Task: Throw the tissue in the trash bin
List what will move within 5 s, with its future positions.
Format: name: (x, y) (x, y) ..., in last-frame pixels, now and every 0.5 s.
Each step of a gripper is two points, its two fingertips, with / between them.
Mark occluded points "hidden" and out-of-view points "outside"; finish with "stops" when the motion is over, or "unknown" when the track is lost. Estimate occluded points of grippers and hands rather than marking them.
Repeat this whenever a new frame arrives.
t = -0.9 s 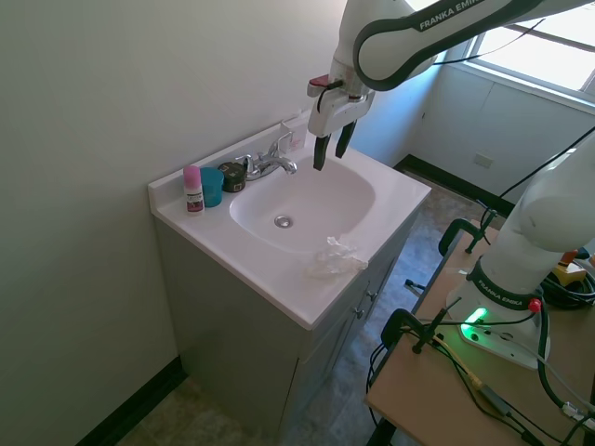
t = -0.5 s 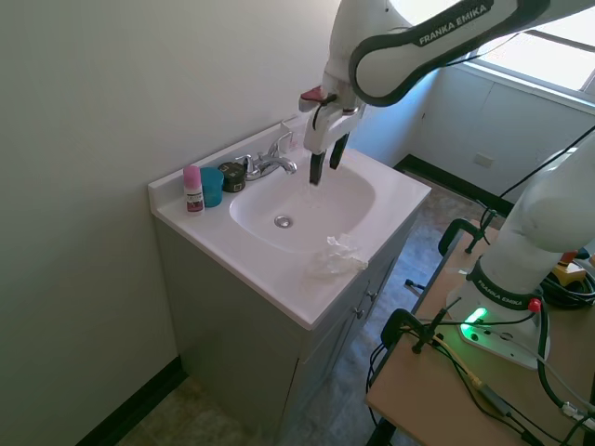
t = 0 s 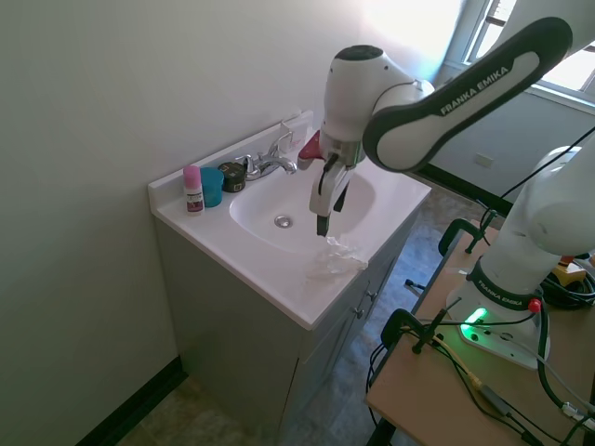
crumpled white tissue: (337, 259) (338, 259) (341, 259) (343, 256) (344, 252) (333, 206) (357, 113) (379, 96) (374, 134) (364, 145) (363, 148)
robot gripper: (322, 235)/(337, 211) (325, 262)/(340, 236) (328, 266)/(341, 243) (330, 262)/(340, 246) (333, 255)/(339, 247) (322, 200)/(327, 198) (349, 105)/(353, 105) (376, 90)/(380, 91) (372, 128)/(376, 129) (363, 140)/(367, 140) (359, 140)/(367, 141)

